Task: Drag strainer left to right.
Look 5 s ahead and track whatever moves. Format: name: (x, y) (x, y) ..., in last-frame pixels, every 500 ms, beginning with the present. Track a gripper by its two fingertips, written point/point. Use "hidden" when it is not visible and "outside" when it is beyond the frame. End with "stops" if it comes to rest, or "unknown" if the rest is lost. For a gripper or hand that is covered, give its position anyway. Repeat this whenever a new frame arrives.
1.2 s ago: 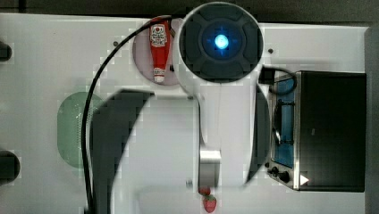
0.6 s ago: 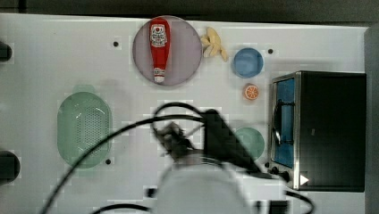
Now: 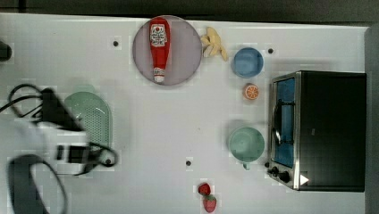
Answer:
green oval strainer: (85, 129) (85, 129) (85, 129) (85, 129) (91, 129) (95, 127) (112, 129) (133, 129) (155, 129) (173, 129) (190, 129)
gripper: (89, 153)/(67, 124) (61, 166)/(52, 137) (73, 150)/(72, 123) (100, 142)/(100, 119) (109, 140)/(110, 117) (114, 141)/(116, 118) (131, 142)/(132, 118) (148, 138)/(150, 115) (173, 141)/(175, 118) (186, 138)/(186, 114) (204, 137)/(204, 113)

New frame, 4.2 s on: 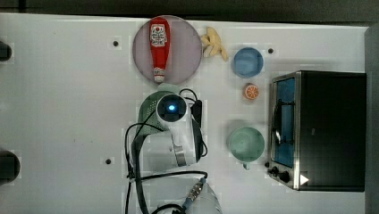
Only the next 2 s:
green oval strainer: (165, 129) (181, 129) (198, 129) (207, 129) (209, 130)
gripper: (180, 139)/(182, 116) (193, 138)/(193, 115) (213, 136)/(213, 112) (225, 141)/(227, 117) (227, 142)/(218, 116)

